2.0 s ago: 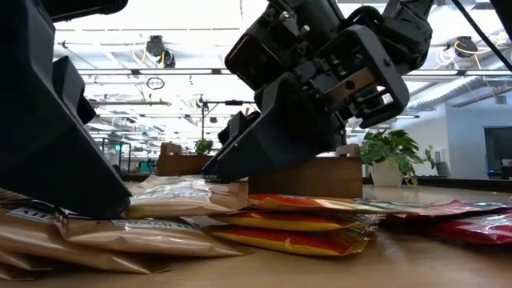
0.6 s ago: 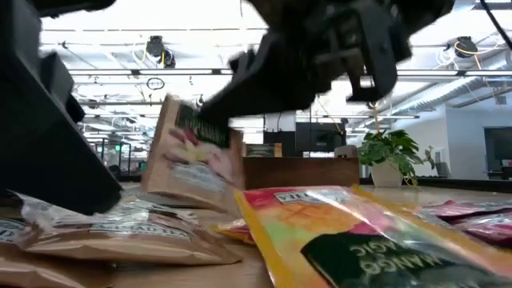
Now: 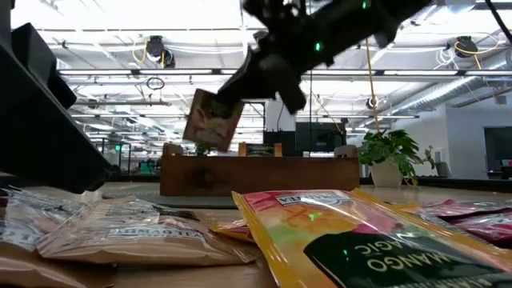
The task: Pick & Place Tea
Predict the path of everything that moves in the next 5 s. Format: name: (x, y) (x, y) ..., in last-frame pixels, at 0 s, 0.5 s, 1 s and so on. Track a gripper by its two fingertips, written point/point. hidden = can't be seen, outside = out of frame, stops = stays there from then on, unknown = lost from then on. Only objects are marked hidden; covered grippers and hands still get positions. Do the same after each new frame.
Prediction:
tan tea packet: (214, 121) (214, 131) (214, 142) (213, 137) (209, 152) (209, 157) (210, 159) (210, 159) (210, 159) (209, 161) (208, 167)
robot's left gripper: (104, 180)/(103, 180) (10, 119)/outside outside outside outside outside outside outside outside outside outside
robot's right gripper: (216, 95)/(216, 95) (217, 105)/(217, 105) (219, 117)/(219, 117) (217, 112)/(217, 112) (211, 125)/(211, 125) (210, 130)/(211, 130) (202, 117)/(206, 114) (199, 86)/(198, 85) (201, 118)/(201, 118) (185, 126)/(185, 126) (192, 132)/(192, 132)

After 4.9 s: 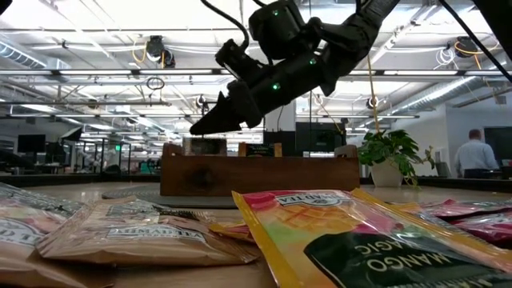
red strawberry tea packet: (472, 210) (472, 210) (472, 210) (472, 210) (472, 210) (472, 210) (472, 210) (472, 210) (470, 210) (461, 210) (467, 210)
yellow mango tea packet: (364, 242) (364, 242) (364, 242) (364, 242) (364, 242) (364, 242) (364, 242) (364, 243) (359, 246) (346, 253) (354, 260)
red strawberry tea packet: (490, 228) (490, 228) (490, 228) (490, 228) (490, 228) (490, 228) (490, 228) (490, 228) (486, 227) (473, 224) (475, 224)
robot's left gripper: outside outside (109, 82)/(101, 75) (321, 60)/(324, 55) (371, 90)/(376, 82) (494, 87)/(508, 75) outside outside outside outside outside
robot's right gripper: (190, 131)/(190, 131) (194, 97)/(194, 97) (374, 79)/(374, 79) (460, 97)/(460, 97) outside outside/(494, 128) outside outside outside outside outside

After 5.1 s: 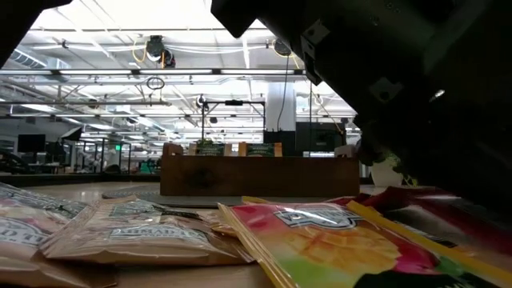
red strawberry tea packet: (468, 210) (476, 208) (508, 188) (510, 144) (466, 102) (387, 79) (335, 102) (314, 138) (308, 150) (309, 163) (312, 169)
red strawberry tea packet: (476, 224) (484, 224) (488, 214) (476, 210) (478, 236) (480, 242) stops
robot's left gripper: outside outside outside (393, 55)/(397, 51) (179, 11)/(175, 12) (128, 72)/(127, 73) (199, 5)/(199, 5) (205, 49)/(205, 48) (199, 48)/(199, 47) (199, 48)/(198, 47) (203, 51)/(203, 50)
robot's right gripper: outside outside outside outside (482, 91)/(482, 91) (381, 60)/(381, 60) (325, 90)/(325, 90) (309, 132)/(309, 132) (304, 127)/(304, 127) (309, 153)/(309, 153) (316, 158)/(316, 158)

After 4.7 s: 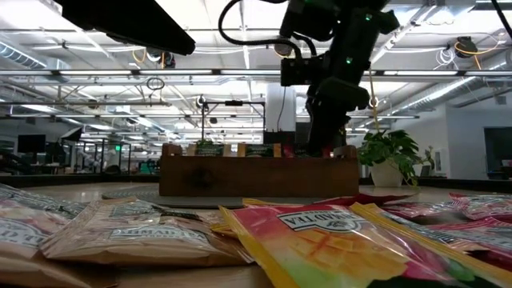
yellow mango tea packet: (292, 224) (292, 224) (292, 224) (292, 224) (292, 224) (292, 224) (292, 224) (292, 224) (291, 223) (268, 214) (250, 206)
yellow mango tea packet: (358, 262) (358, 262) (358, 262) (358, 262) (358, 262) (358, 262) (358, 262) (358, 262) (355, 260) (268, 229) (280, 213)
yellow mango tea packet: (288, 238) (288, 238) (288, 238) (288, 238) (288, 238) (288, 238) (288, 238) (288, 238) (287, 236) hidden (254, 214)
robot's left gripper: (198, 50)/(198, 49) (207, 53)/(207, 52) (208, 53)/(208, 53) (208, 54)/(208, 53) (220, 74)/(220, 73) (221, 127)/(220, 128) (242, 45)/(239, 41) (246, 56)/(242, 51) (269, 65)/(266, 61) (262, 57)/(260, 52) (232, 157)/(229, 157)
robot's right gripper: (307, 156)/(307, 156) (319, 160)/(318, 160) (311, 139)/(310, 139) (330, 71)/(325, 76) (372, 88)/(371, 89) (376, 107)/(376, 107) (400, 122)/(399, 122) (485, 117)/(484, 117) (495, 211)/(495, 211) (307, 270)/(307, 270) (314, 214)/(314, 214)

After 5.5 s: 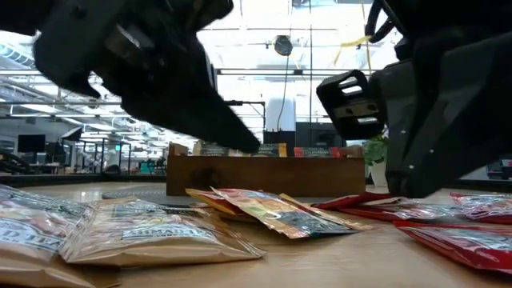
yellow mango tea packet: (250, 206) (250, 206) (250, 206) (247, 189) (242, 194) (242, 194) (242, 193) (241, 188) (235, 185) (230, 181) (229, 168)
yellow mango tea packet: (285, 213) (285, 213) (288, 214) (289, 196) (297, 222) (294, 221) (292, 218) (292, 218) (292, 218) (295, 217) (298, 218)
yellow mango tea packet: (254, 214) (254, 214) (254, 214) hidden (260, 202) (259, 201) (254, 200) (247, 197) (244, 195) stops
tan tea packet: (157, 234) (157, 234) (157, 234) (163, 230) (160, 231) (158, 228) (157, 225) (157, 225) (157, 225) (165, 224) (174, 224)
tan tea packet: (24, 238) (24, 238) (24, 238) (34, 239) (43, 241) (49, 241) (56, 239) (58, 238) (58, 238) (63, 239) (68, 240)
robot's left gripper: (260, 150)/(261, 150) (261, 146)/(261, 145) (234, 183)/(233, 184) (219, 223)/(218, 223) (225, 220)/(223, 221) (223, 221)/(222, 222) (219, 226)/(217, 227) (219, 226)/(217, 227) (220, 225)/(218, 226) (229, 220)/(228, 221) (232, 218)/(230, 219)
robot's right gripper: (386, 198)/(386, 198) (356, 216)/(356, 216) (329, 214)/(329, 214) (314, 204)/(314, 204) (313, 195)/(313, 195) (289, 161)/(286, 161) (263, 161)/(262, 169) (272, 179)/(270, 186) (267, 160)/(259, 163) (262, 160)/(254, 165) (238, 148)/(235, 154)

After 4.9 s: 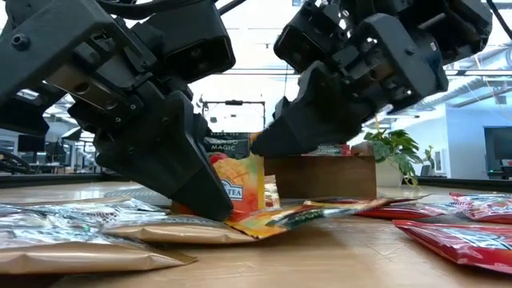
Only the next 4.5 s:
yellow mango tea packet: (226, 178) (239, 131) (253, 84) (271, 84) (273, 117) (272, 124) (271, 128) (274, 140) (274, 142) (262, 164)
yellow mango tea packet: (298, 217) (301, 222) (305, 228) stops
yellow mango tea packet: (244, 194) (240, 197) (235, 199) stops
robot's left gripper: (231, 218)/(230, 219) (235, 214)/(234, 215) (227, 97)/(224, 95) (187, 89)/(182, 88) (187, 103)/(182, 102) (205, 108)/(202, 108) (209, 109)/(206, 108) (211, 109)/(208, 108) (217, 122)/(214, 122) (222, 130)/(219, 130)
robot's right gripper: (243, 150)/(238, 156) (239, 156)/(239, 156) (260, 73)/(260, 73) (283, 55)/(283, 55) (279, 95)/(279, 95) (287, 119)/(287, 119) (281, 113)/(281, 113) (286, 130)/(286, 130) (287, 132)/(287, 132) (279, 164)/(279, 164)

